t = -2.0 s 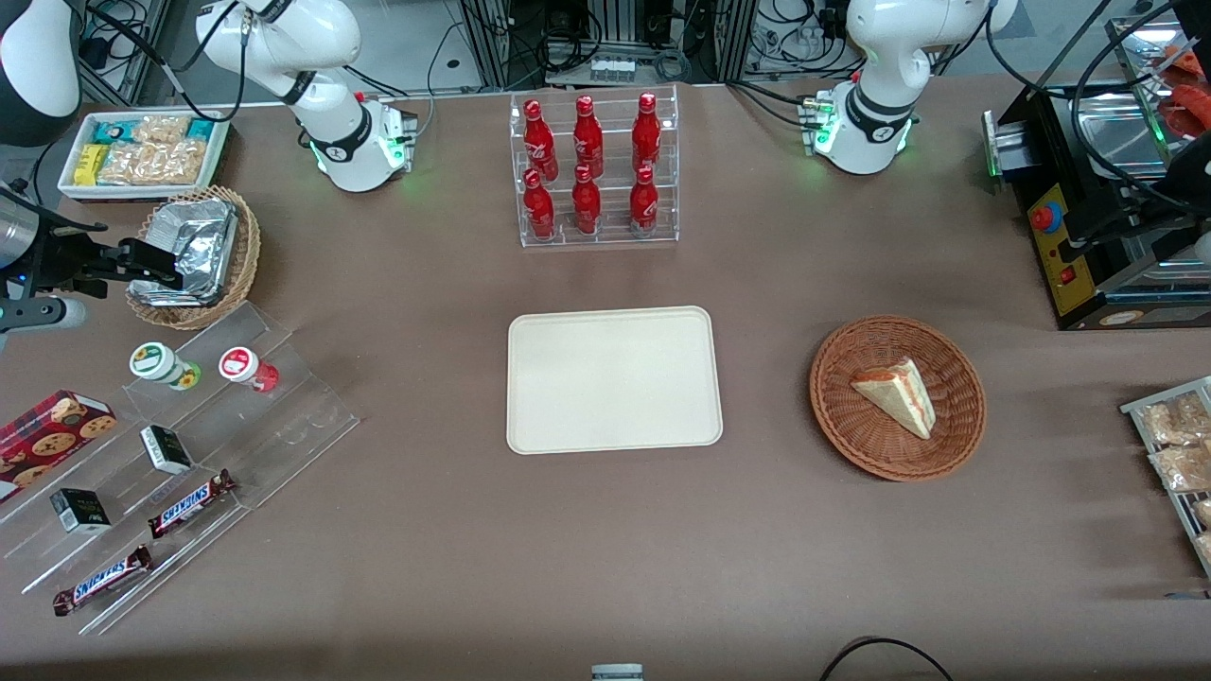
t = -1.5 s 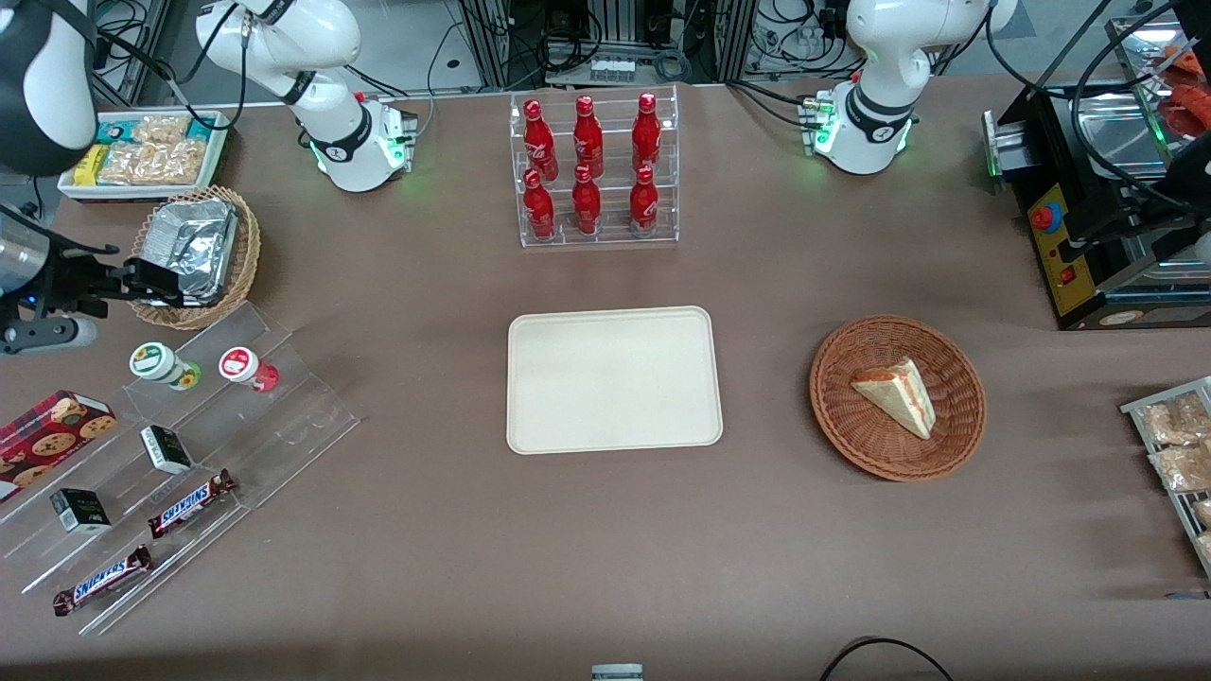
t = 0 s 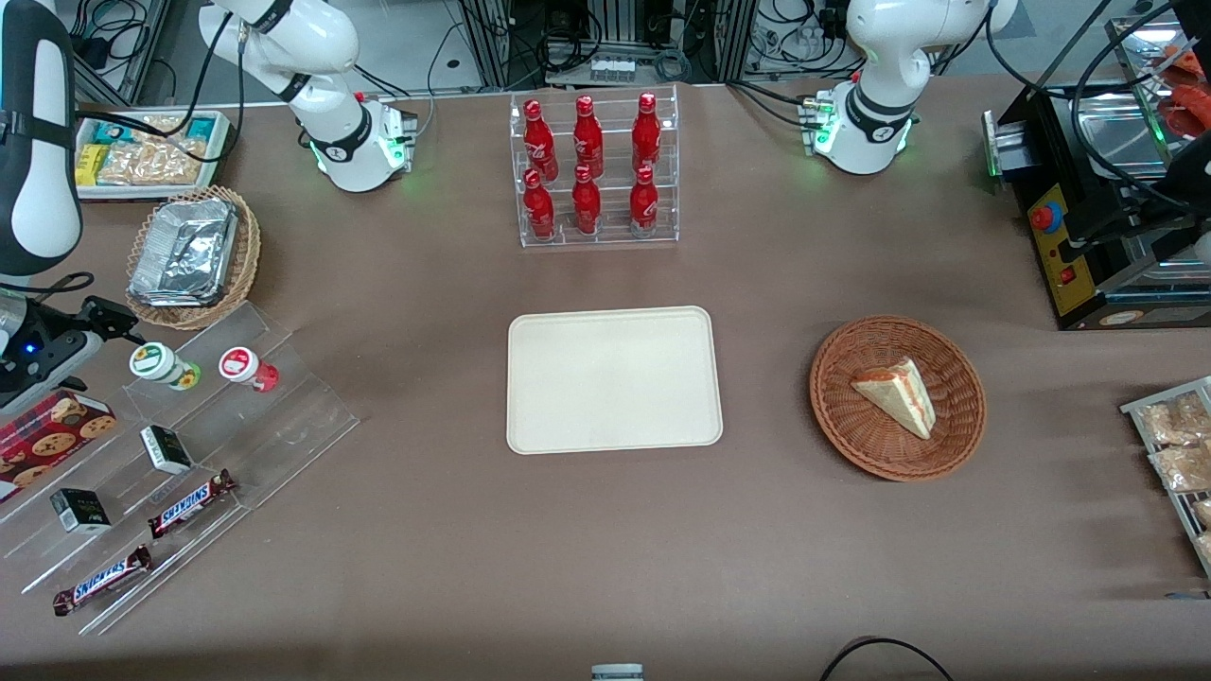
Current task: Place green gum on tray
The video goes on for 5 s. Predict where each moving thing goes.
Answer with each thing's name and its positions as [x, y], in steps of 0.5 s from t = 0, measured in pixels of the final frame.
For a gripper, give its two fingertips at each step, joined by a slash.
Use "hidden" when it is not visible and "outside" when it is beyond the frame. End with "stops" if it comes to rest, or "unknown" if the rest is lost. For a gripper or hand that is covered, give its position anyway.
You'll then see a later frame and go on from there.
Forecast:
green gum container with white lid: [163, 365] [163, 365] [163, 365] [163, 366] [176, 370] [239, 374] hidden hidden hidden hidden hidden
gripper: [86, 384]/[140, 342] [111, 386]/[162, 347] [131, 385]/[177, 349] [146, 380]/[175, 357] [144, 381]/[175, 358] [212, 385]/[245, 363] [321, 382]/[354, 366] [410, 389]/[444, 378] [485, 383]/[518, 376] [546, 381]/[578, 379] [568, 382]/[599, 381]

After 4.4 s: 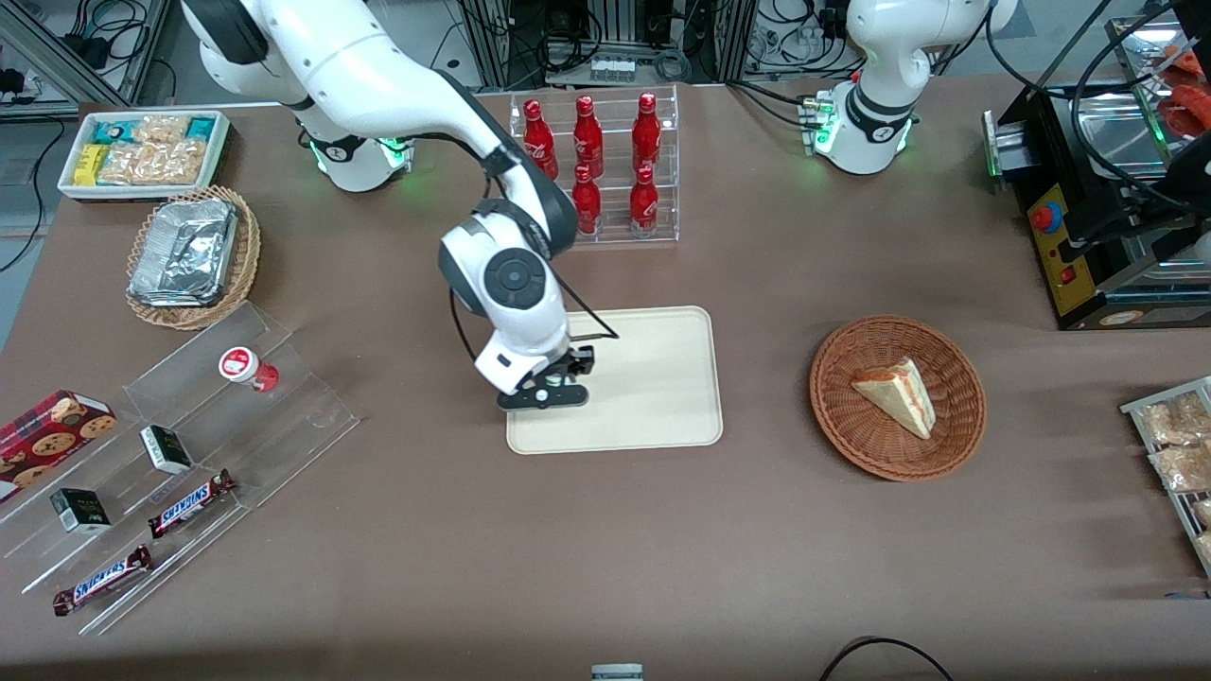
gripper: [541, 380]/[573, 378] [567, 382]/[598, 381] [576, 381]/[607, 381] [570, 381]/[619, 379] [569, 383]/[619, 380] [551, 374]/[604, 368] [489, 376]/[546, 364] [367, 380]/[425, 358] [260, 386]/[318, 358] [166, 377]/[231, 355] [121, 353]/[188, 337]

